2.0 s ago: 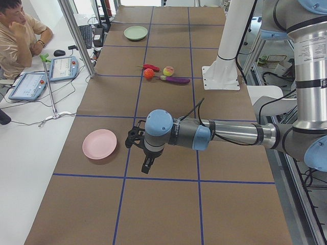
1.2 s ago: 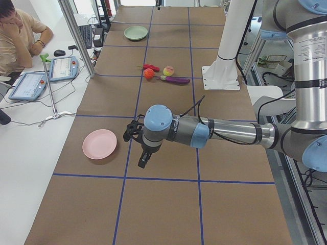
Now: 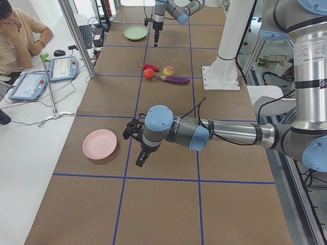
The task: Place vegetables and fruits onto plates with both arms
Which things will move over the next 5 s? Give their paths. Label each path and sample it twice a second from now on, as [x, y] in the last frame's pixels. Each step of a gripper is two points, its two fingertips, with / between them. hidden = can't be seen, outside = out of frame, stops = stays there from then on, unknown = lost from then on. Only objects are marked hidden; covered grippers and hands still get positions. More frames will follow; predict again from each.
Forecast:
yellow-pink peach: [169, 71] [169, 71] [169, 71] [169, 71] [169, 71] [156, 58] [148, 48] [143, 39] [137, 30] hidden hidden
robot's right gripper: [156, 48]/[156, 43] [163, 63]/[163, 57] [165, 71]/[166, 64] [168, 74]/[168, 67] [168, 75]/[168, 68] [158, 64]/[158, 58] [142, 40]/[140, 34] [137, 28]/[135, 24] [137, 28]/[135, 24] [135, 37]/[135, 33] [138, 58]/[140, 53]

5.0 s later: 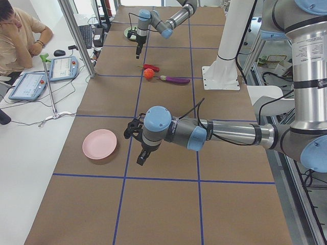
round red fruit: [149, 73] [149, 73] [149, 73] [149, 73] [144, 68] [139, 62] [135, 55] [134, 45] [133, 35] [132, 31] [131, 29]
robot's left gripper: [142, 161]/[152, 145] [143, 163]/[153, 147] [143, 164]/[153, 149] [142, 164]/[152, 148] [142, 164]/[152, 148] [142, 163]/[152, 148] [142, 163]/[152, 148] [142, 163]/[152, 147] [142, 162]/[152, 147] [137, 158]/[147, 143] [128, 132]/[134, 116]
robot's right gripper: [138, 59]/[140, 54] [144, 70]/[146, 64] [148, 74]/[149, 67] [149, 75]/[150, 68] [149, 76]/[150, 69] [144, 70]/[144, 64] [135, 55]/[134, 49] [132, 40]/[130, 35] [133, 30]/[131, 26] [134, 30]/[132, 25] [135, 30]/[134, 25]

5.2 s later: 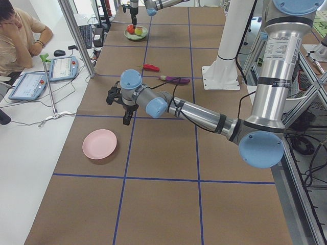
purple eggplant: [175, 80] [175, 80] [175, 80] [175, 80] [175, 80] [175, 80] [175, 80] [163, 81] [152, 82] [140, 83] [122, 106]
robot's left gripper: [129, 122]/[134, 108] [142, 98]/[145, 86] [154, 85]/[155, 75] [162, 81]/[163, 73] [167, 82]/[168, 75] [171, 82]/[172, 75] [171, 83]/[173, 77] [171, 81]/[172, 78] [162, 79]/[163, 76] [135, 84]/[138, 81] [106, 112]/[110, 109]
robot's right gripper: [135, 29]/[133, 24] [136, 19]/[135, 14] [151, 13]/[151, 9] [164, 11]/[163, 6] stops

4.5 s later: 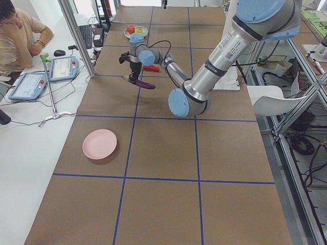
purple eggplant: [139, 83] [121, 107] [102, 131] [93, 143] [91, 146] stops
red chili pepper: [150, 67] [150, 67] [150, 67] [150, 67] [150, 67] [150, 67] [150, 67] [150, 67] [148, 66] [145, 65] [143, 64]
robot's left gripper: [134, 85]/[136, 82] [105, 113]/[109, 110] [90, 136]/[95, 133] [85, 136]/[95, 131] [95, 115]/[103, 108] [122, 91]/[127, 83] [144, 72]/[146, 64] [148, 70]/[150, 62] [150, 71]/[151, 64] [151, 68]/[152, 65] [144, 65]/[144, 63]

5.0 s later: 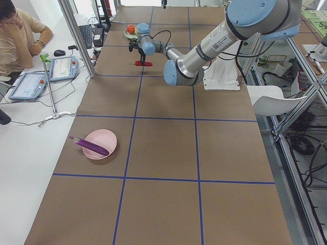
red chili pepper: [143, 64] [122, 84] [106, 107] [101, 132] [102, 140] [103, 143] stops
robot's left gripper: [143, 65]/[144, 62] [124, 76]/[126, 73] [103, 111]/[106, 108] [99, 135]/[103, 132] [95, 135]/[106, 126] [100, 141]/[110, 128] [120, 151]/[126, 135] [144, 171]/[148, 154] [154, 177]/[157, 159] [157, 178]/[159, 159] [159, 177]/[161, 158]

